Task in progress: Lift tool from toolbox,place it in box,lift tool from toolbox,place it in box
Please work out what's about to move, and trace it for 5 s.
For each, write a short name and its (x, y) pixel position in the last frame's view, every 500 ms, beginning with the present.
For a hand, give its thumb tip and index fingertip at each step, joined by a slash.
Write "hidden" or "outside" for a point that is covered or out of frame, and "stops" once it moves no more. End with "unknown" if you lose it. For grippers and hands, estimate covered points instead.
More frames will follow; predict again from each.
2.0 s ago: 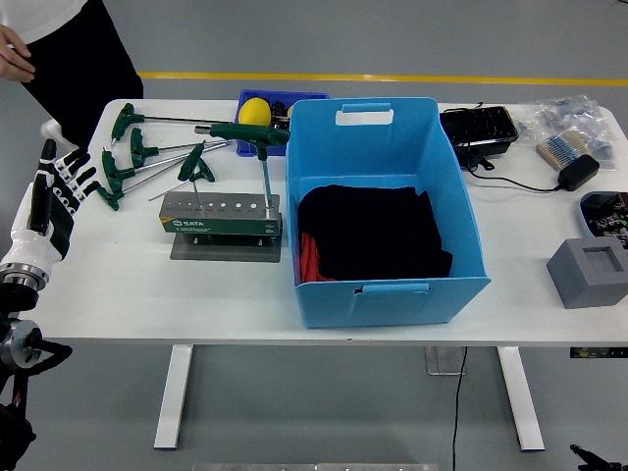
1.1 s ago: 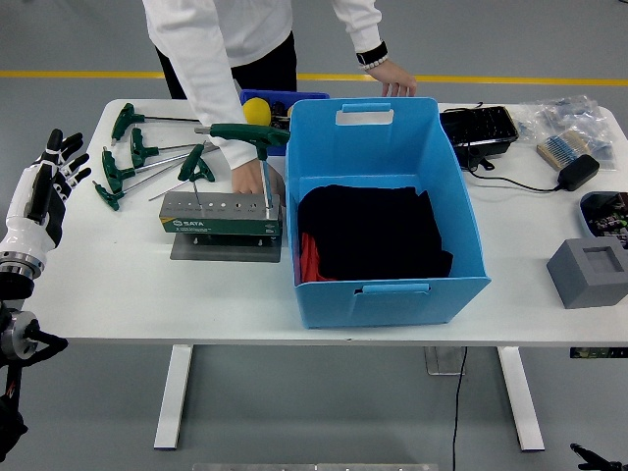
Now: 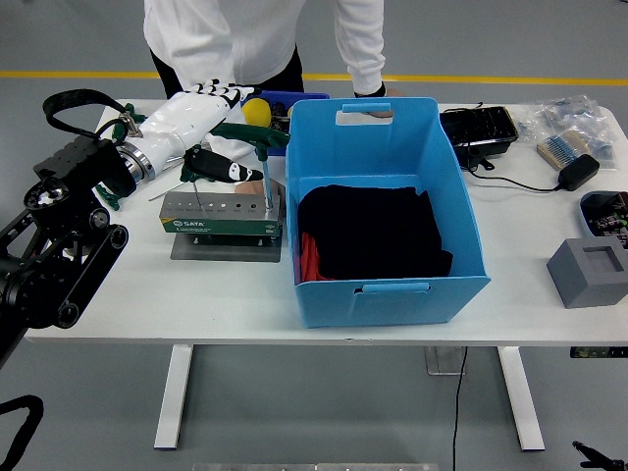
large green T-handle hex key: (254, 151) (254, 151) (254, 151) (257, 152) (259, 153) (261, 151) (264, 145) (275, 138) (289, 121) (307, 99) (343, 100)
small green T-handle hex key: (193, 173) (193, 173) (193, 173) (193, 173) (193, 173) (195, 173) (198, 175) (202, 177) stops
left robot hand: (261, 176)/(257, 91) (304, 177)/(303, 107) (289, 167)/(269, 118) (292, 170)/(263, 124) (295, 168)/(263, 126) (299, 162)/(265, 122) (302, 155)/(268, 113) (309, 146)/(281, 99) (322, 120)/(297, 74) (340, 92)/(315, 47) (379, 93)/(351, 49)
human hand on the right: (371, 114)/(389, 116) (371, 114)/(389, 116) (371, 114)/(389, 116) (371, 114)/(389, 116) (371, 114)/(389, 116) (371, 114)/(389, 116) (371, 114)/(389, 116) (376, 112)/(397, 111) (420, 117)/(437, 127) (430, 118)/(446, 132) (430, 118)/(446, 132)

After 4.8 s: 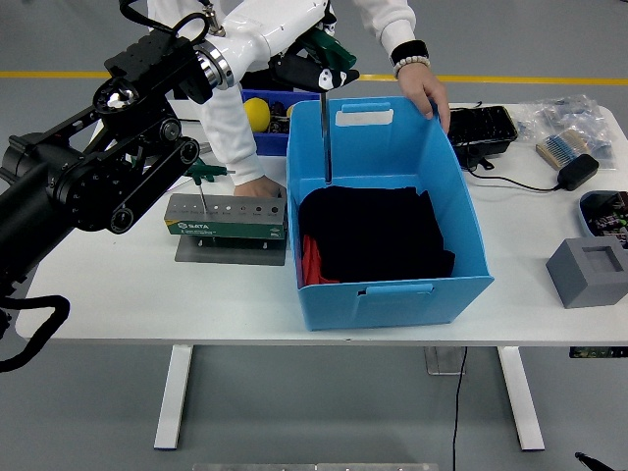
large green T-handle hex key: (323, 83) (374, 126) (352, 164) (334, 190) (324, 195) (324, 192) (350, 205) (356, 211) (358, 213) stops
left robot hand: (358, 75)/(331, 29) (409, 121)/(381, 78) (385, 161)/(360, 122) (364, 186)/(340, 153) (353, 190)/(327, 160) (351, 190)/(332, 156) (377, 210)/(364, 169) (387, 220)/(382, 184) (414, 203)/(428, 145) (452, 233)/(476, 159) (424, 180)/(431, 108)
right robot hand: (576, 454)/(584, 469) (575, 449)/(583, 469) (576, 436)/(583, 456) (576, 425)/(584, 445) (577, 418)/(586, 438) (584, 413)/(593, 433) (588, 414)/(597, 434) (586, 406)/(596, 426) (584, 401)/(595, 420) (586, 419)/(596, 439) (586, 440)/(594, 461)
human hand on the left: (285, 192)/(270, 205) (284, 192)/(270, 205) (258, 194)/(245, 204) (241, 194)/(227, 204) (236, 194)/(221, 204) (235, 194)/(221, 204) outside outside outside (235, 195)/(221, 205) (235, 195)/(221, 205)

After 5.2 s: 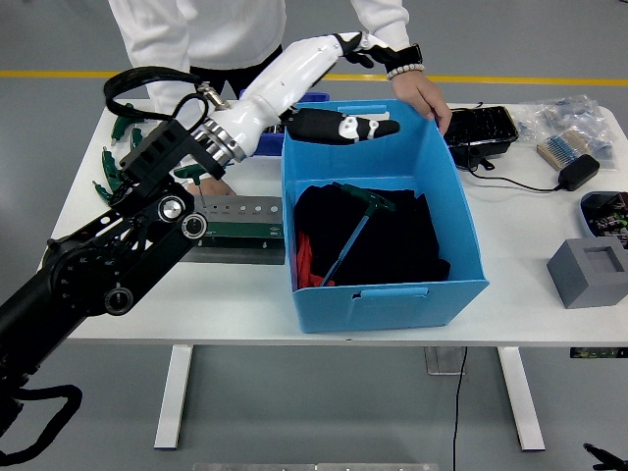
small green T-handle hex key: (201, 179) (201, 179) (201, 179) (201, 180) (200, 186) (202, 184) (201, 171) (208, 158) (272, 115) (391, 165) (347, 193)
left robot hand: (398, 127)/(394, 56) (198, 111)/(188, 99) (146, 153)/(159, 173) (145, 165)/(170, 184) (159, 166)/(191, 189) (167, 157)/(199, 184) (164, 139)/(199, 170) (163, 109)/(210, 134) (228, 55)/(280, 84) (391, 99)/(405, 139) (391, 152)/(390, 182)
right robot hand: (585, 445)/(593, 467) (577, 460)/(586, 469) (568, 459)/(578, 469) (568, 455)/(577, 469) (568, 454)/(577, 469) (569, 452)/(578, 469) (570, 456)/(579, 469) (571, 457)/(580, 469) (573, 453)/(582, 469) (576, 445)/(585, 466) (580, 441)/(589, 461)
human hand on the left: (235, 195)/(221, 205) (235, 195)/(221, 205) (235, 195)/(221, 205) (236, 197)/(221, 206) (237, 203)/(222, 212) (234, 203)/(220, 212) (227, 200)/(213, 210) (222, 200)/(207, 208) (209, 174)/(186, 194) (148, 90)/(122, 104) (129, 78)/(103, 91)
human hand on the right: (431, 119)/(442, 133) (431, 119)/(442, 133) (432, 119)/(443, 133) (431, 119)/(443, 133) (431, 119)/(443, 133) (431, 119)/(443, 133) (430, 119)/(443, 133) (425, 121)/(444, 137) (425, 122)/(445, 138) (423, 113)/(447, 135) (413, 75)/(433, 87)

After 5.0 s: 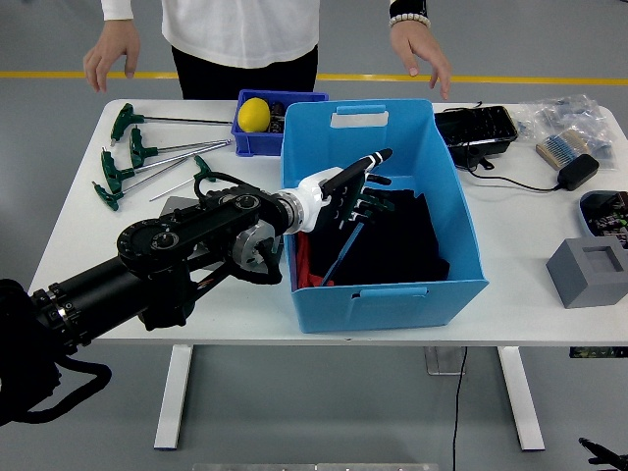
small green T-handle hex key: (347, 193) (367, 218) (356, 251) (351, 265) stops
left robot hand: (391, 152)/(390, 182) (401, 176)/(369, 201) (410, 125)/(379, 114) (291, 99)/(268, 79) (99, 149)/(112, 145) (71, 138)/(95, 139) (67, 133)/(95, 133) (68, 131)/(95, 131) (72, 130)/(99, 130) (72, 130)/(100, 131) (66, 129)/(95, 131)
right robot hand: (580, 441)/(589, 461) (581, 443)/(590, 464) (579, 450)/(588, 468) (575, 459)/(584, 469) (572, 456)/(581, 469) (572, 452)/(581, 469) (572, 451)/(581, 469) (572, 451)/(581, 469) (572, 453)/(580, 469) stops
human hand on the left: (129, 78)/(103, 91) (110, 77)/(83, 89) (111, 69)/(86, 79) (120, 48)/(95, 57) (117, 24)/(97, 29) outside outside outside outside outside outside
human hand on the right: (413, 75)/(433, 87) (349, 77)/(373, 93) (321, 86)/(344, 105) (307, 97)/(319, 115) (303, 95)/(319, 114) (209, 23)/(221, 26) (108, 22)/(118, 24) outside outside outside outside

